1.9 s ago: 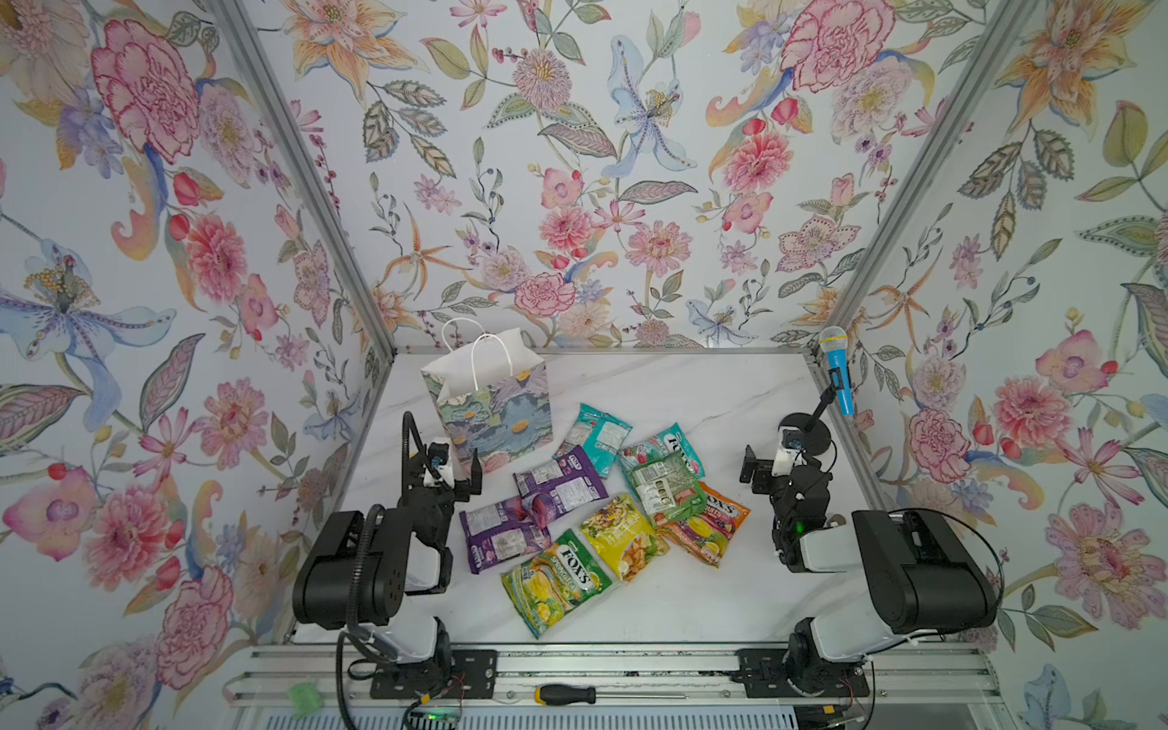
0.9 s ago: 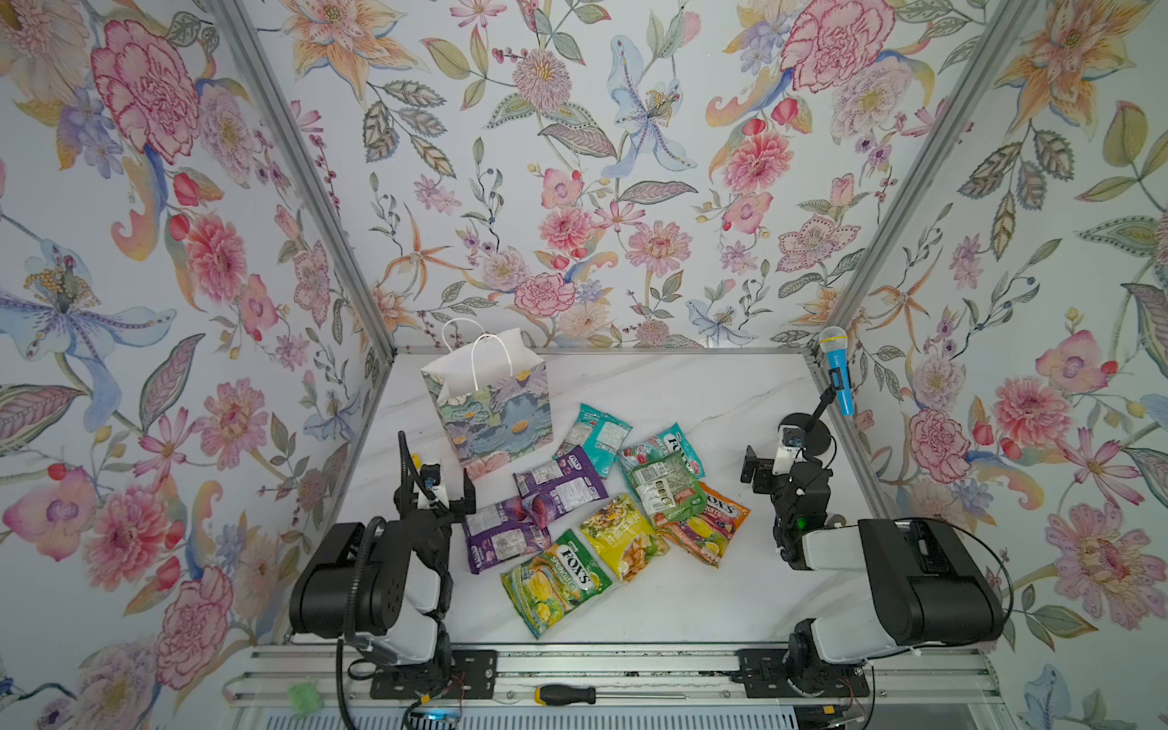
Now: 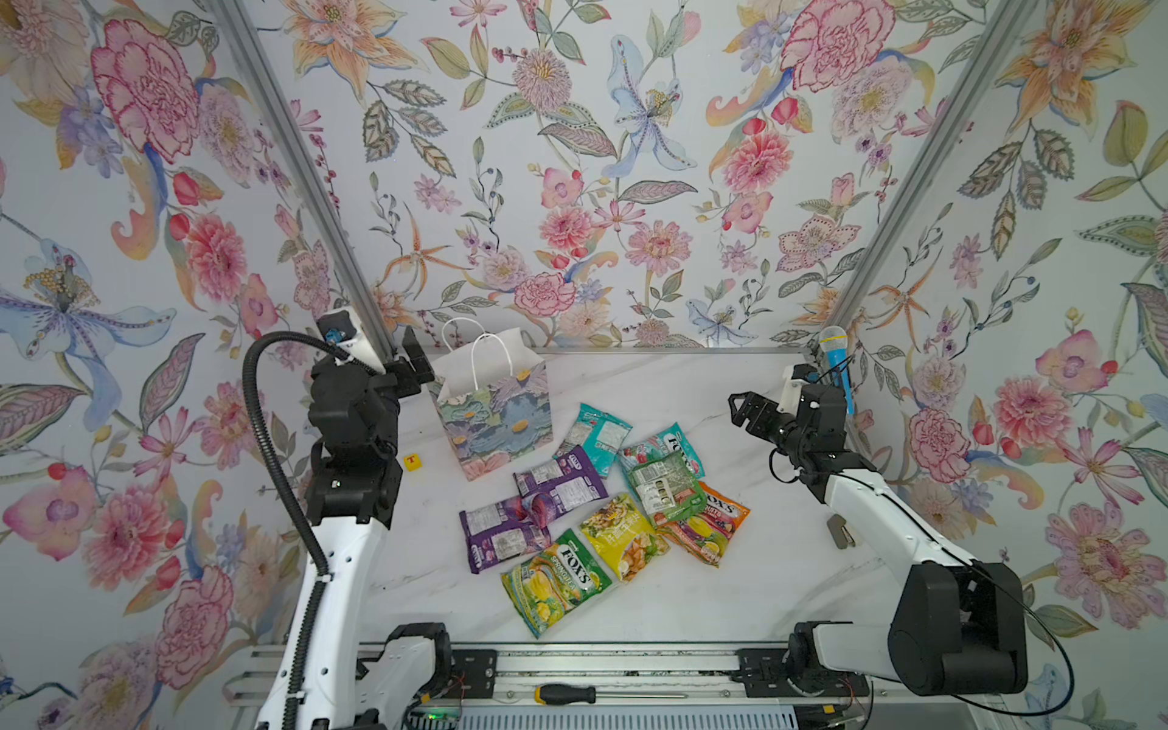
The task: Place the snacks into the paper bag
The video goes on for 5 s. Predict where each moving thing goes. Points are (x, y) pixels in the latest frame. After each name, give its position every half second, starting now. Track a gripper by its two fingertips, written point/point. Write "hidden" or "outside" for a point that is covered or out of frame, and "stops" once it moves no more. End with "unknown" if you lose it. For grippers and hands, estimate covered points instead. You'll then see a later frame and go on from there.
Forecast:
robot's left gripper: (357, 348)/(412, 327) (400, 323)/(441, 318) (417, 323)/(456, 325) (435, 335)/(470, 339) (435, 329)/(472, 334) (437, 340)/(474, 344) (445, 347)/(481, 352) (449, 352)/(475, 356) (458, 360)/(466, 361) (461, 366)/(461, 366) (465, 369)/(465, 369)
robot's right gripper: (731, 399)/(764, 413) (709, 414)/(741, 427) (703, 417)/(733, 429) (701, 418)/(732, 429) (701, 416)/(731, 427) (700, 416)/(730, 427) (701, 415)/(731, 426) (703, 416)/(727, 425) (702, 420)/(718, 426) (686, 440)/(701, 445) (688, 474)/(704, 479)

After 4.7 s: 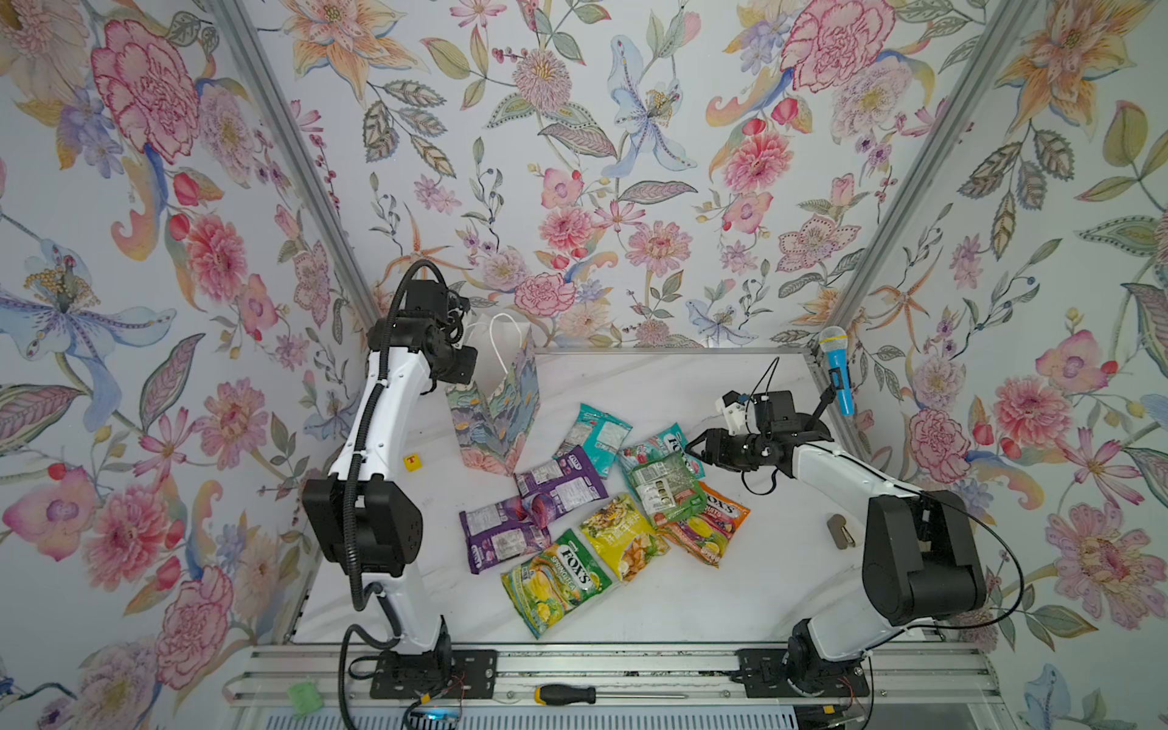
green snack packet: (666, 489) (666, 489) (666, 489) (663, 489) (653, 493) (651, 417) (595, 342) (554, 288) (543, 262) (527, 311) (527, 328)
robot's right gripper: (686, 450)/(701, 455) (684, 481)/(700, 486) (682, 483)/(697, 488) (688, 483)/(702, 487) (683, 484)/(683, 485) (661, 411)/(661, 411) (608, 333)/(608, 333) (556, 276)/(557, 277) (543, 253)/(543, 253) (518, 308)/(519, 308) (531, 321)/(531, 321)

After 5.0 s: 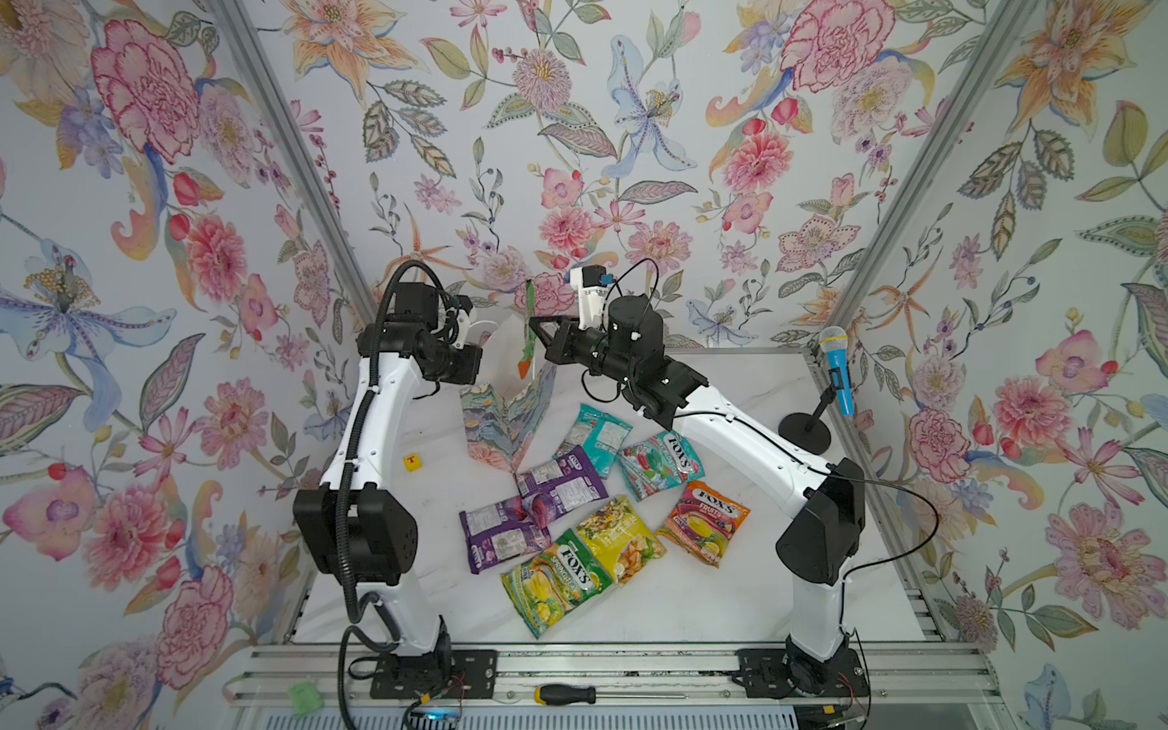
teal Fox's candy packet: (661, 460) (661, 460) (661, 460) (661, 460) (661, 460) (661, 460) (661, 460) (661, 460) (657, 440) (610, 381) (593, 320)
robot's right gripper: (531, 321)/(531, 321) (532, 331)/(532, 331) (525, 333)/(540, 336) (608, 339)/(622, 342) (715, 440)/(732, 448) (698, 444)/(712, 452) (688, 441)/(701, 448) (685, 448)/(688, 449) (669, 418)/(669, 419) (627, 359)/(628, 359) (581, 283)/(581, 283)

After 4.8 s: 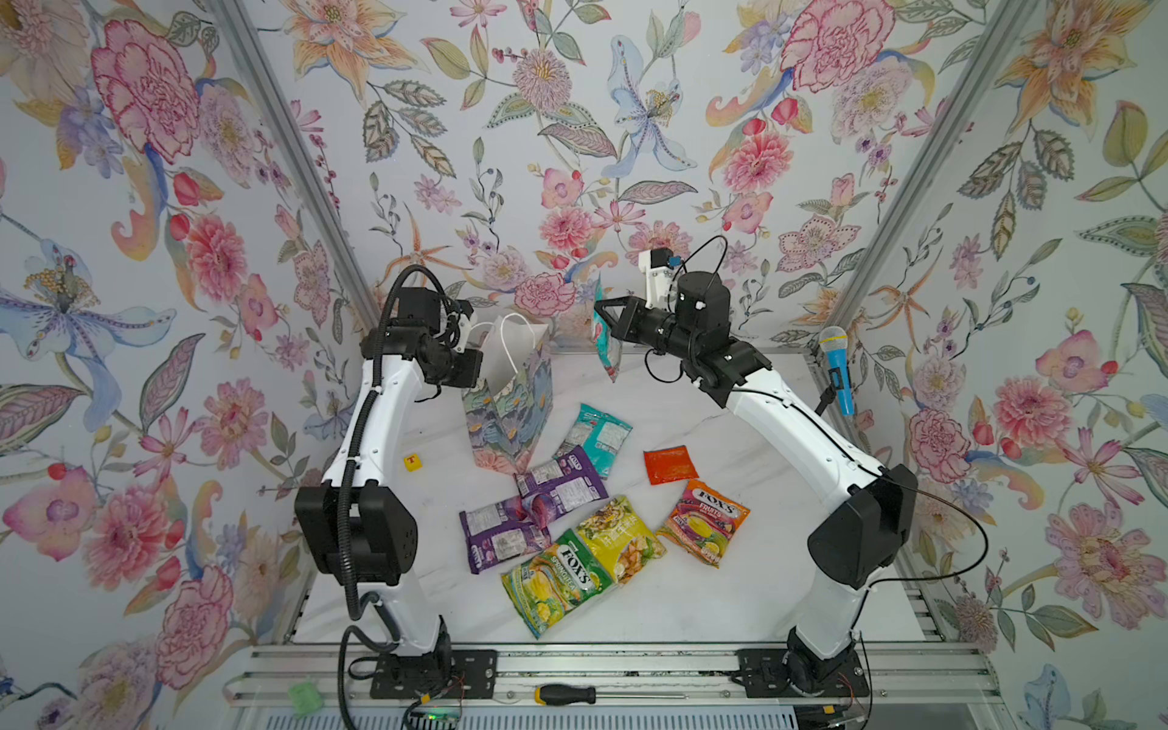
teal Fox's candy packet: (604, 328) (571, 303) (543, 281) (527, 275) (513, 292) (499, 318) (502, 316) (507, 327) (509, 337) (504, 343) (516, 352)
robot's right gripper: (596, 305)/(597, 305) (556, 255)/(557, 256) (540, 259)/(540, 259) (523, 256)/(523, 256) (507, 272)/(508, 272) (492, 300)/(493, 300) (496, 296)/(496, 296) (505, 310)/(506, 310) (505, 318)/(505, 318) (498, 324)/(498, 324) (512, 327)/(520, 330)

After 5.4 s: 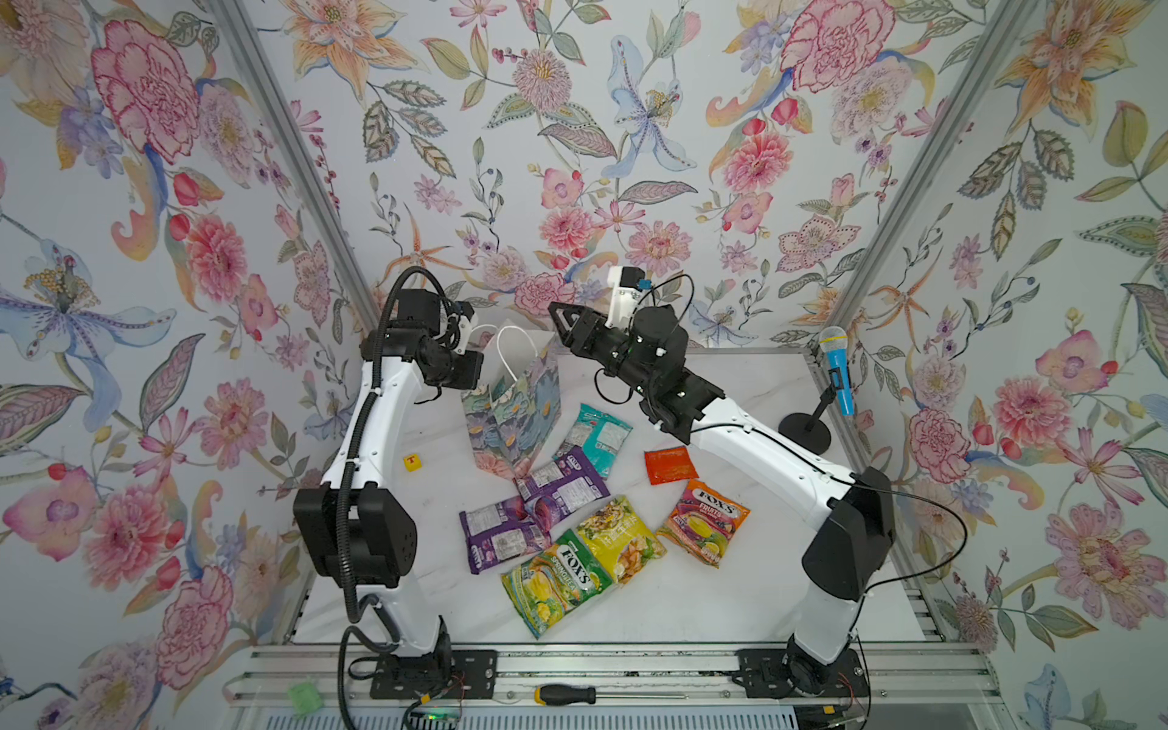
orange Fox's candy packet: (704, 522) (704, 522) (704, 522) (704, 522) (702, 512) (688, 481) (644, 467) (618, 446) (599, 389) (576, 320) (552, 279)
robot's right gripper: (553, 304)/(566, 309) (691, 400)/(708, 407) (742, 483)/(757, 497) (730, 516)/(744, 530) (729, 511)/(730, 512) (711, 449)/(711, 449) (643, 449)/(643, 449) (624, 436)/(625, 436) (601, 368)/(601, 368) (584, 297)/(585, 297) (554, 251)/(555, 251)

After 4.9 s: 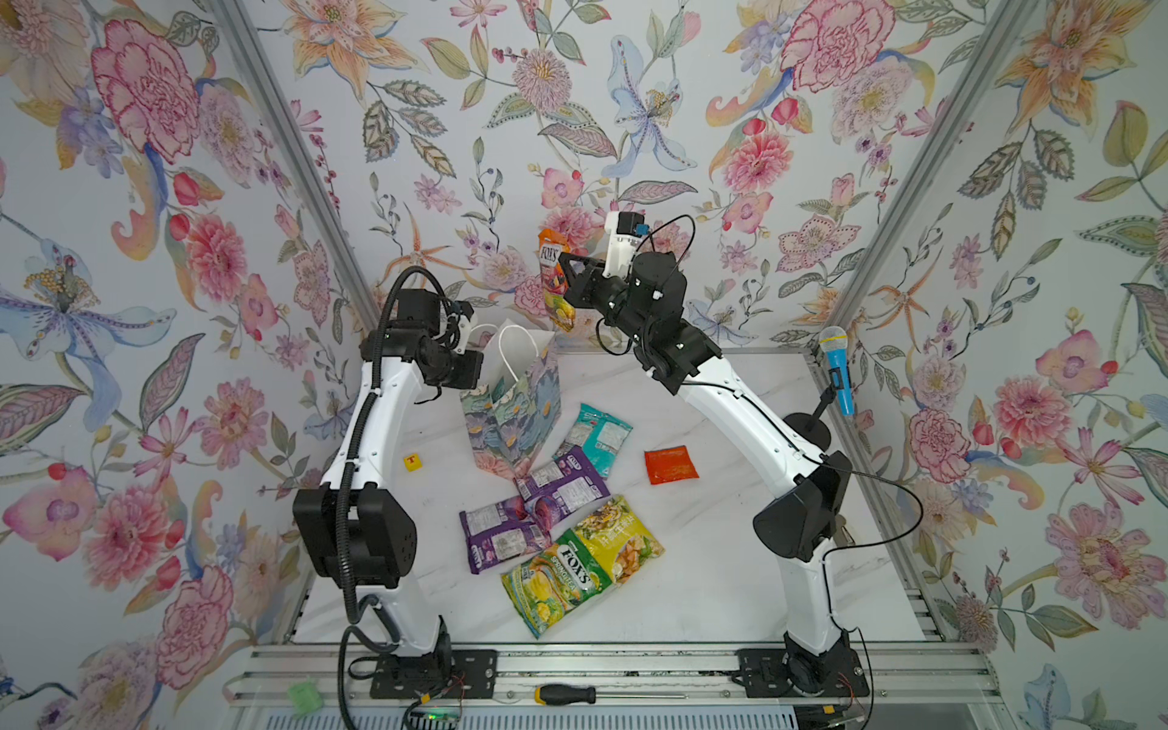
orange Fox's candy packet: (557, 277) (534, 286) (518, 297) (515, 301) (516, 298) (516, 294) (513, 298) (542, 288) stops
robot's right gripper: (561, 256)/(562, 256) (535, 263)/(536, 263) (516, 274)/(516, 274) (510, 278)/(511, 278) (514, 260)/(515, 260) (510, 269)/(511, 269) (503, 271)/(504, 271) (532, 255)/(532, 255) (535, 252)/(535, 252) (528, 260)/(528, 261) (534, 265)/(534, 265)

